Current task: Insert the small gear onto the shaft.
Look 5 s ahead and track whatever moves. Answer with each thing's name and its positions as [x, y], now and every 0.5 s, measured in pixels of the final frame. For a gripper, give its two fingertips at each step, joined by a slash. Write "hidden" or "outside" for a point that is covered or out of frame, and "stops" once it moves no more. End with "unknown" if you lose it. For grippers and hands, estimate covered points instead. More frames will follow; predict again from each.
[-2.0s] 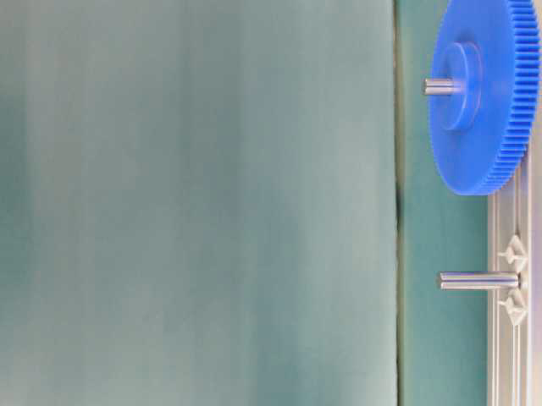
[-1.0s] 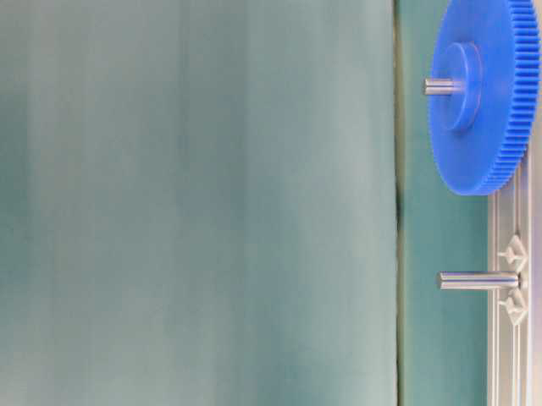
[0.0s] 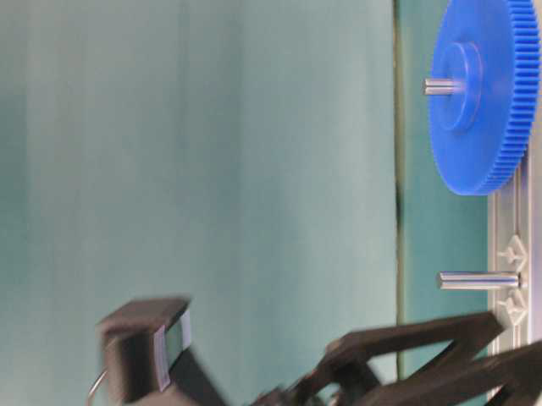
small blue gear: hidden hidden hidden hidden hidden hidden hidden hidden hidden [540, 326] [501, 313]
black robot gripper: [500, 324]/[540, 355] [540, 305]/[540, 339] [540, 306]/[540, 337] [540, 311]/[540, 337] [540, 311]/[540, 337] [540, 306]/[540, 331] [540, 298]/[540, 321] [540, 297]/[540, 324] [540, 303]/[540, 328] [540, 314]/[540, 337] [485, 320]/[519, 343]

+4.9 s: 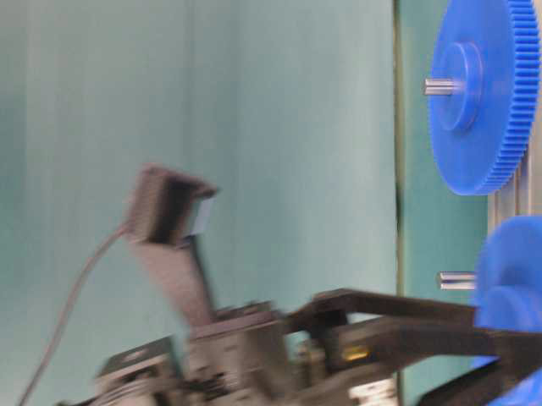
small blue gear: [521, 315] [424, 307] [374, 294] [393, 273] [415, 271] [434, 274] [434, 280] [435, 286] [437, 285] [439, 283] [440, 282]
black robot gripper: [506, 324]/[540, 348] [402, 302]/[427, 320] [349, 282]/[368, 295] [370, 265]/[389, 274] [395, 259]/[414, 268] [415, 259]/[434, 267] [415, 265]/[434, 275] [415, 272]/[434, 283] [416, 272]/[435, 282] [418, 270]/[437, 279] [419, 268]/[439, 276]

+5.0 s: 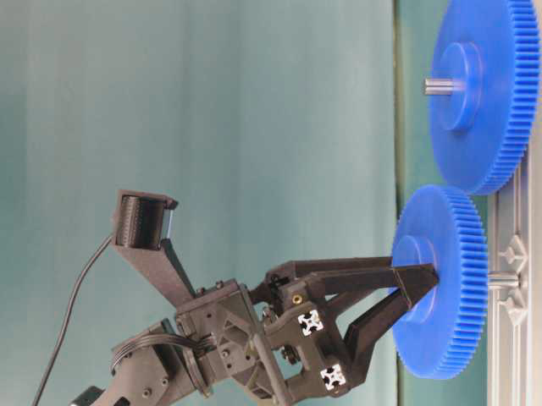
small blue gear: [440, 282] [440, 282] [440, 282] [463, 282] [498, 282] stops
black robot gripper: [419, 268]/[439, 276] [421, 272]/[437, 274] [422, 280]/[436, 281] [432, 302]/[449, 306] [432, 321]/[452, 327] [394, 306]/[411, 311] [356, 292]/[370, 294] outside outside outside outside

